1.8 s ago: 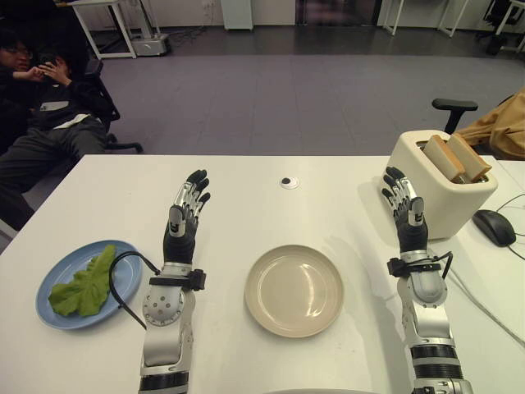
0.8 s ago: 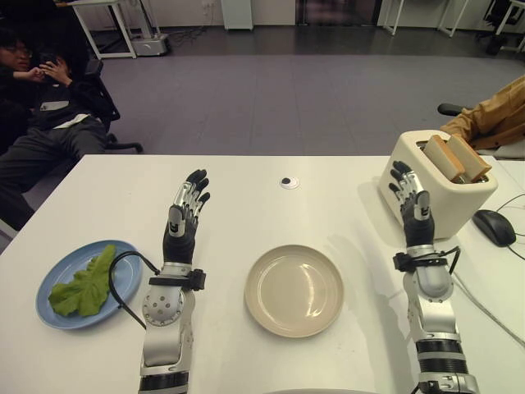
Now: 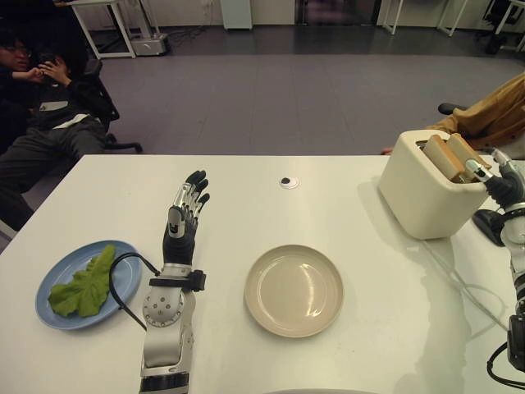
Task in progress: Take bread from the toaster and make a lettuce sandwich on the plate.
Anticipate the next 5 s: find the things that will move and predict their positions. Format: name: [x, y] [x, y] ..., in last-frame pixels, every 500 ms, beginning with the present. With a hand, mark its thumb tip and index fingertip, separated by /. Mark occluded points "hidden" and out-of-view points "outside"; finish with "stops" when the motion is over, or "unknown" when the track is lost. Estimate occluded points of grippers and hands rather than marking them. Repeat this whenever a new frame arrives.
bread slice: [465, 163] [466, 163] [461, 162] [464, 162] [460, 163] [465, 157] [489, 93] [347, 190] [298, 289] [290, 291] [292, 295]
left robot hand: [174, 209]/[200, 172] [173, 209]/[199, 172] [172, 210]/[199, 172] [172, 211]/[198, 174] [171, 213]/[197, 174] [170, 214]/[197, 174] [170, 215]/[197, 174] [170, 214]/[197, 173] [171, 214]/[197, 173] [171, 214]/[198, 172] [141, 213]/[153, 169]
right robot hand: [468, 163]/[487, 149] [474, 172]/[488, 146] [464, 160]/[480, 152] [478, 149]/[492, 139] [473, 163]/[482, 151] [473, 170]/[486, 150] [516, 86]/[523, 77] [375, 171]/[361, 141] [316, 268]/[296, 250] [340, 217]/[303, 222] [390, 183]/[344, 158]

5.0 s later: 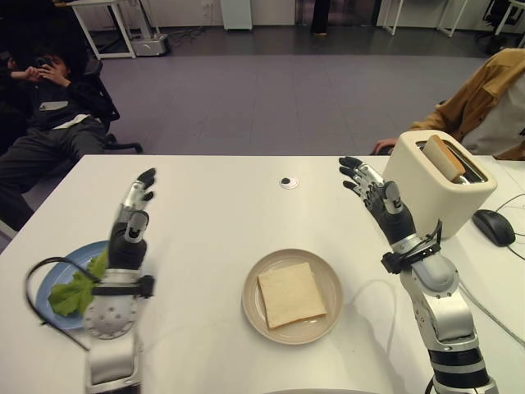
bread slice: [442, 164] [442, 164] [442, 164] [442, 164] [442, 164] [442, 164] [442, 164] [442, 164] [442, 164] [428, 155] [391, 135]
green lettuce leaf: [84, 286] [85, 286] [80, 294] [89, 277] [202, 248] [266, 265] [293, 282] stops
left robot hand: [141, 213]/[153, 169] [134, 277]/[103, 252] [96, 291]/[85, 275] [99, 276]/[93, 257] [209, 247]/[214, 220] [273, 282]/[281, 242] [300, 280]/[302, 233] [252, 226]/[258, 185] [185, 218]/[211, 186] [191, 223]/[216, 185] [192, 222]/[217, 182]
right robot hand: [390, 183]/[344, 158] [419, 185]/[381, 158] [425, 185]/[385, 158] [429, 183]/[388, 156] [426, 182]/[385, 156] [426, 180]/[385, 155] [442, 160]/[413, 130] [456, 147]/[457, 117] [443, 170]/[460, 152] [438, 154]/[446, 132] [418, 120]/[417, 88]

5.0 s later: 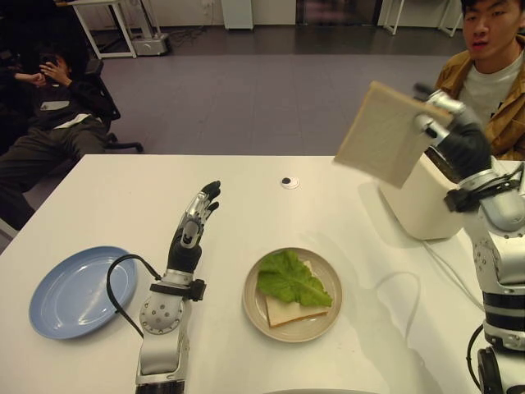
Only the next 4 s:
bread slice: [294, 295] [295, 294] [297, 293] [299, 291] [300, 277] [295, 234] [290, 215] stops
bread slice: [391, 135] [332, 227] [298, 282] [299, 281] [300, 268] [294, 227] [289, 208] stops
green lettuce leaf: [291, 281] [291, 281] [292, 279] [294, 277] [295, 265] [290, 228] [284, 210] stops
beige plate: [293, 295] [293, 294] [294, 292] [296, 291] [298, 277] [293, 235] [288, 214] stops
left robot hand: [192, 222]/[217, 182] [193, 221]/[219, 181] [196, 225]/[226, 182] [234, 290]/[261, 255] [284, 355]/[294, 338] [279, 296]/[285, 279] [279, 244]/[277, 221] [243, 221]/[248, 193] [182, 214]/[208, 185]
right robot hand: [418, 120]/[417, 88] [347, 206]/[340, 184] [335, 224]/[304, 209] [360, 257]/[315, 242] [315, 364]/[301, 346] [307, 294]/[300, 277] [318, 226]/[318, 206] [356, 210]/[345, 184] [412, 218]/[377, 190]

